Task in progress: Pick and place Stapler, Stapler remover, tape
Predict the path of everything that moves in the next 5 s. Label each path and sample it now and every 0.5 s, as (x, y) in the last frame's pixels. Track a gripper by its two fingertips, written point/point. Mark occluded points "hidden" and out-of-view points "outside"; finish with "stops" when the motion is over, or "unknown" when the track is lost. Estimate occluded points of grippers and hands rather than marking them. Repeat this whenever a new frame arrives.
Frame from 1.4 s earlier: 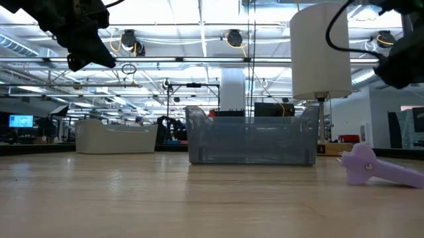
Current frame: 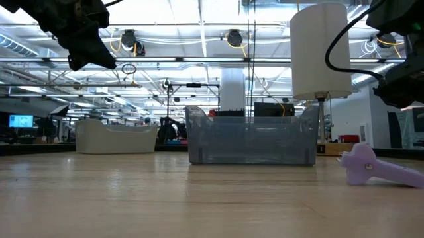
grey-white staple remover: hidden hidden hidden (421, 149) (408, 118) (359, 84) (304, 51) (257, 24) (247, 35) (239, 63) (248, 96)
robot's left gripper: (116, 66)/(116, 64) (116, 66)/(116, 64) (116, 66)/(117, 64) (117, 66)/(117, 64) (117, 66)/(117, 64) (117, 66)/(117, 64) (117, 66)/(117, 64) (116, 58)/(116, 56) (106, 61)/(105, 59) (101, 80)/(100, 78) (101, 83)/(101, 81)
robot's right gripper: outside outside outside outside outside (359, 16)/(359, 17) (287, 18)/(287, 18) (268, 12)/(268, 12) (260, 22)/(260, 22) (252, 48)/(252, 48) (260, 86)/(260, 86)

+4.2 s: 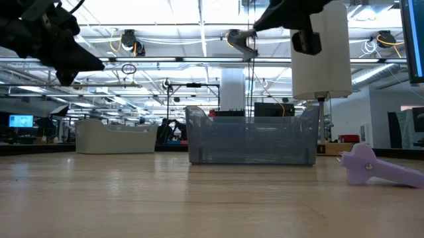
grey-white staple remover: (242, 44) (237, 75) (256, 109) (257, 121) (249, 125) (248, 127) (265, 136) (268, 139) (268, 149) stops
robot's left gripper: (104, 66)/(103, 64) (100, 86)/(100, 84) (103, 81)/(102, 79) (102, 82)/(101, 81) stops
robot's right gripper: (256, 29)/(256, 29) (245, 62)/(245, 62) (265, 99)/(265, 99) (267, 117)/(267, 117) (258, 120)/(258, 120) (252, 121)/(252, 121) (273, 127)/(273, 127) (278, 128)/(278, 128) (277, 128)/(278, 128) (261, 113)/(264, 116) (321, 33)/(321, 36)

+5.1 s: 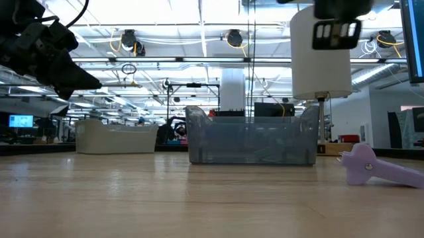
purple staple remover: (379, 168) (379, 168) (379, 168) (379, 168) (379, 168) (379, 168) (343, 119) (284, 38) (233, 23) (214, 83) (221, 123)
robot's right gripper: (346, 21)/(346, 24) (377, 62)/(377, 78) (362, 95)/(368, 122) (350, 113)/(358, 134) (358, 146)/(365, 162) (352, 157)/(357, 166) (360, 162)/(360, 162) (337, 45)/(337, 45) (236, 33)/(236, 33) (224, 81)/(224, 81) (230, 118)/(230, 118)

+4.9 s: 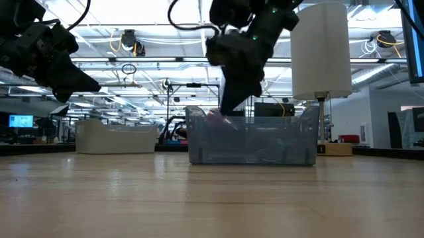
purple staple remover: (219, 121) (226, 129) (232, 138) (231, 143) (229, 147) (227, 151) stops
robot's left gripper: (100, 87)/(99, 86) (100, 88)/(99, 86) (100, 88)/(99, 86) (100, 88)/(99, 86) (100, 88)/(99, 86) (102, 82)/(101, 79) (95, 50)/(93, 47) (98, 62)/(97, 60) (104, 59)/(103, 57) stops
robot's right gripper: (226, 113)/(226, 113) (237, 122)/(237, 122) (236, 134)/(236, 134) (233, 132)/(235, 134) (230, 89)/(232, 91) (266, 71)/(267, 74) (289, 46)/(288, 52) (311, 54)/(310, 60) (319, 79)/(318, 85) (325, 68)/(323, 74) (341, 68)/(339, 74)

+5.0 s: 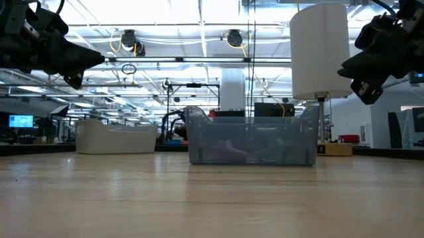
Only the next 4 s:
robot's right gripper: (341, 68)/(339, 74) (345, 67)/(342, 72) (335, 78)/(332, 83) (331, 89)/(328, 93) stops

